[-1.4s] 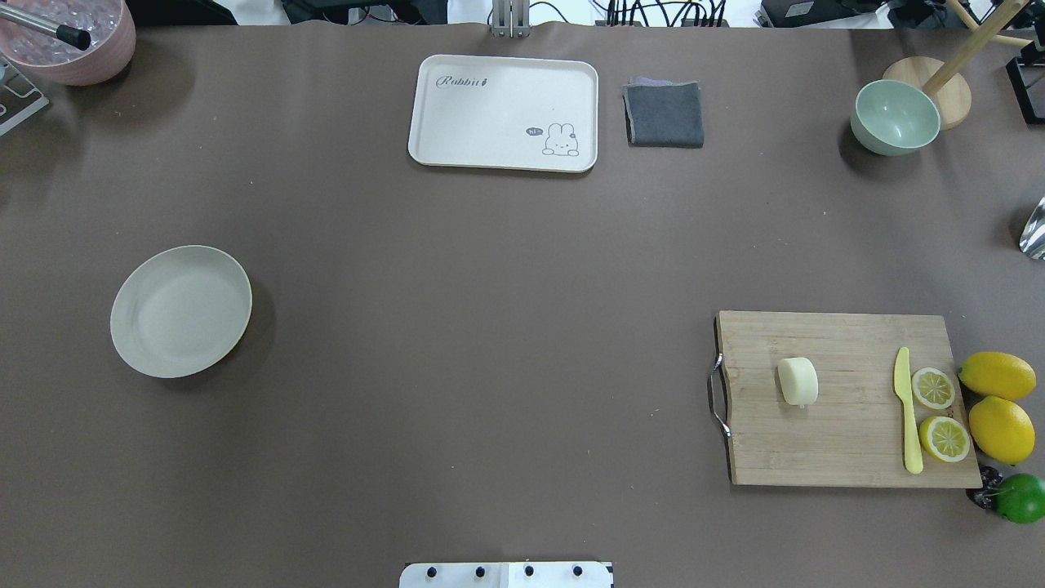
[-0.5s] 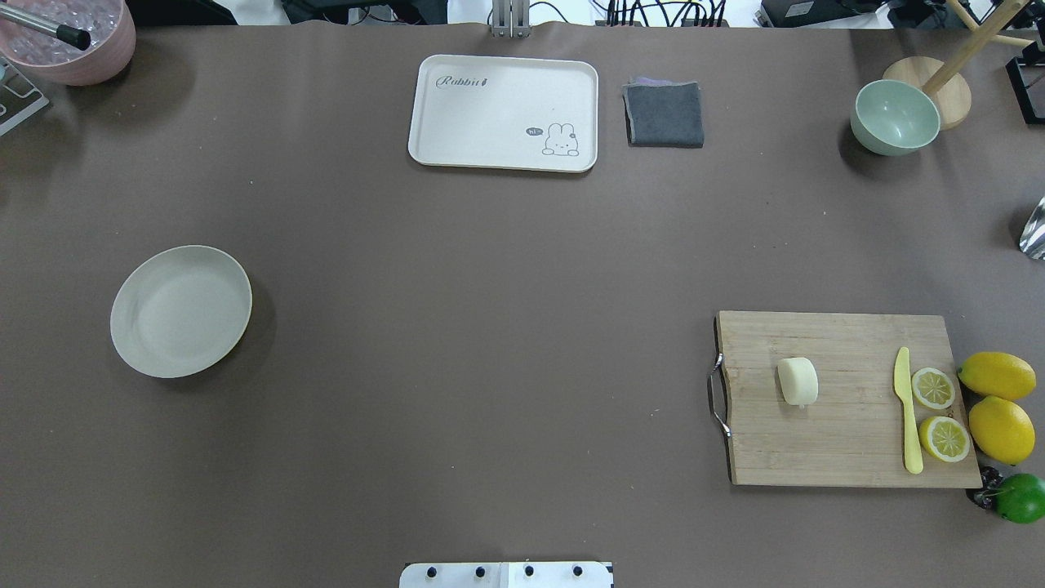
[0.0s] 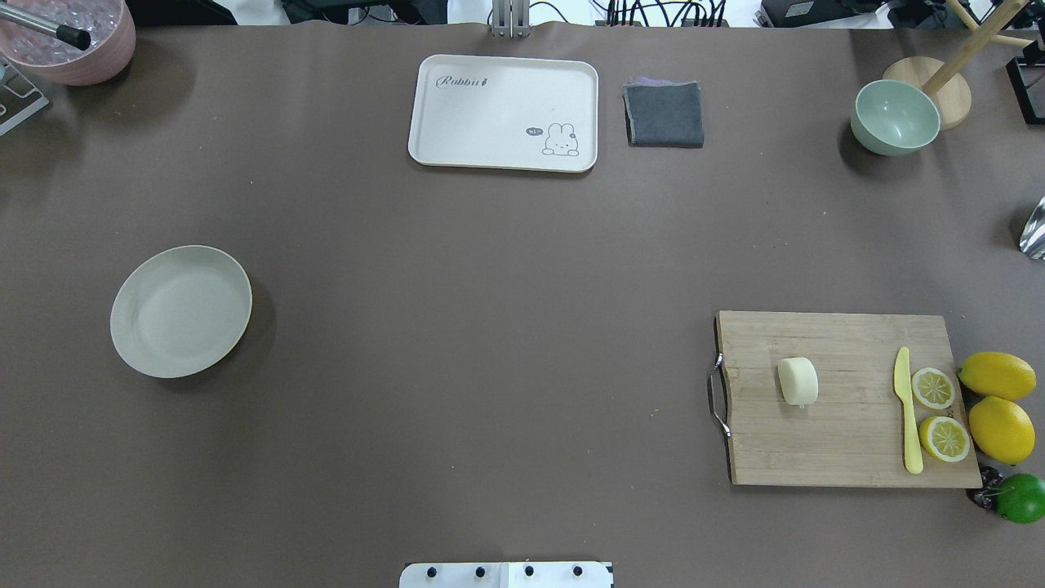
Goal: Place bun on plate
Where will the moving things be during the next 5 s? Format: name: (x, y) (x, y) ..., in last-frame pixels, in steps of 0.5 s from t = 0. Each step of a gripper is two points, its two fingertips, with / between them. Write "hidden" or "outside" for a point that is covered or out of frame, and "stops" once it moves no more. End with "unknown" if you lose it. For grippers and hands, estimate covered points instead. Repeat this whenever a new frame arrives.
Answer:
round cream plate: (181, 310) (181, 310) (181, 310) (181, 310) (181, 310) (181, 310) (181, 310) (183, 309) (198, 300) (240, 257) (282, 214)
robot's left gripper: outside outside outside (11, 125)/(59, 145) (77, 186)/(117, 211) (102, 226)/(140, 251) (119, 249)/(150, 272) (135, 261)/(158, 279) (148, 265)/(150, 266) (156, 219)/(158, 220) (237, 169)/(239, 169)
robot's right gripper: (1031, 57)/outside (1032, 58)/outside (1007, 59)/outside (996, 52)/outside (993, 43)/outside (992, 40)/outside (987, 32)/outside (980, 30)/outside (983, 35)/outside (983, 40)/outside (965, 56)/(1031, 43)

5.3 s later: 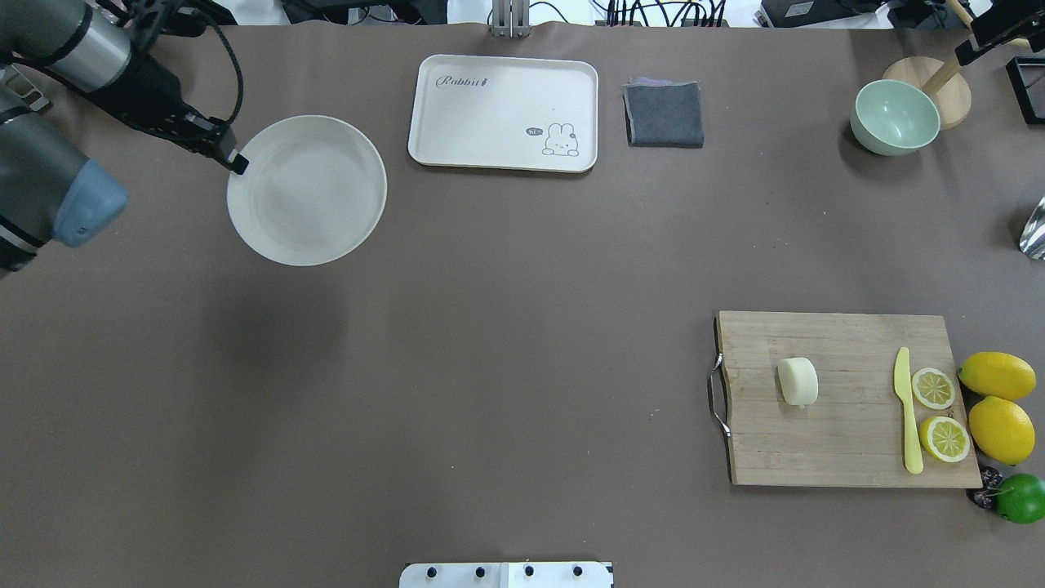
round cream plate: (307, 189) (407, 263) (497, 329) (502, 337) (508, 345) stops
robot's left gripper: (306, 194)/(308, 195) (392, 260)/(394, 261) (429, 312)/(431, 312) (435, 320)/(448, 323) (379, 239)/(433, 249) (219, 101)/(272, 113) (96, 41)/(151, 49) (55, 34)/(112, 41) (34, 30)/(92, 36) (20, 34)/(80, 41) (18, 36)/(78, 44)
robot's right gripper: (955, 60)/(1021, 47) (948, 59)/(1014, 45) (949, 63)/(1015, 49) (950, 66)/(1015, 54) (934, 69)/(1000, 64) (895, 93)/(958, 91) (825, 170)/(888, 170) (815, 282)/(879, 275) (785, 350)/(848, 338) (775, 379)/(836, 363) (774, 389)/(830, 373)

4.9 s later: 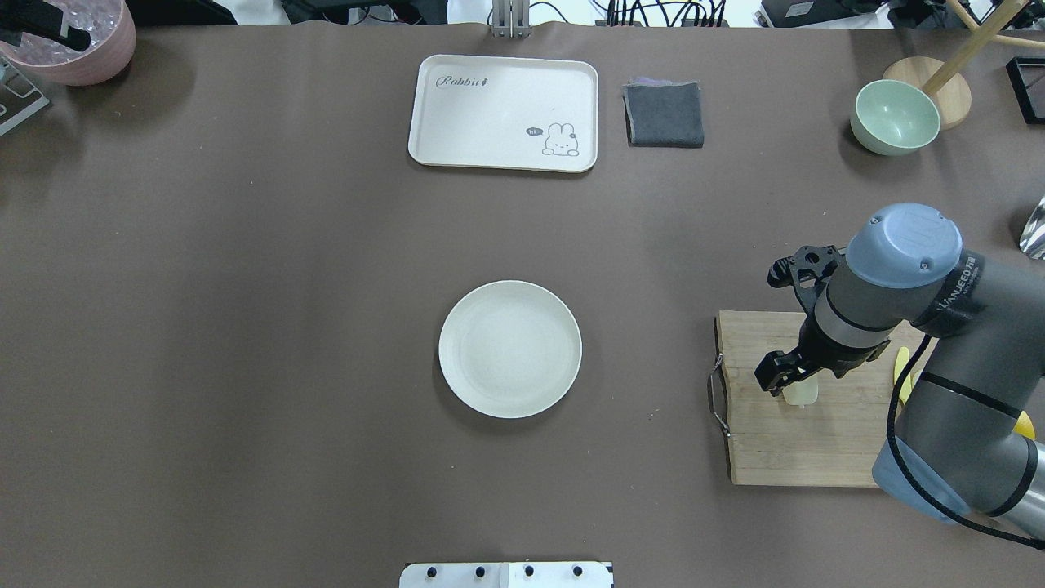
white bun: (797, 381) (797, 381) (797, 378) (782, 338) (717, 288) (627, 307) (540, 326) (514, 351) (518, 381) stops
robot's left gripper: (18, 34)/(79, 42) (16, 41)/(76, 50) (13, 37)/(72, 47) (10, 40)/(69, 51) (15, 43)/(74, 54) (17, 44)/(76, 55) (14, 51)/(71, 63) (9, 58)/(66, 71) (4, 59)/(60, 74) outside/(22, 69) outside
robot's right gripper: (773, 388)/(831, 372) (778, 391)/(828, 374) (792, 389)/(814, 381) (799, 350)/(806, 347) (708, 279)/(715, 277) (591, 291)/(597, 289) (542, 334)/(547, 331) (515, 358)/(522, 354) (493, 371)/(529, 346) (524, 328)/(577, 296) (636, 204)/(694, 185)

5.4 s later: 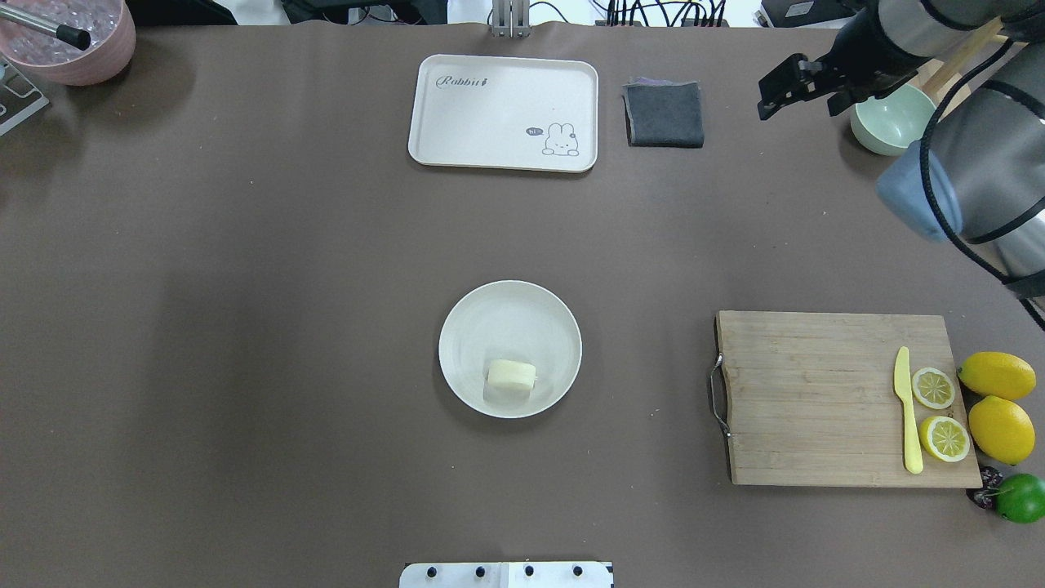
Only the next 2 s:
robot's right gripper: (759, 116)/(824, 111) (866, 93)/(932, 90) (960, 112)/(1027, 106) (1043, 118)/outside outside

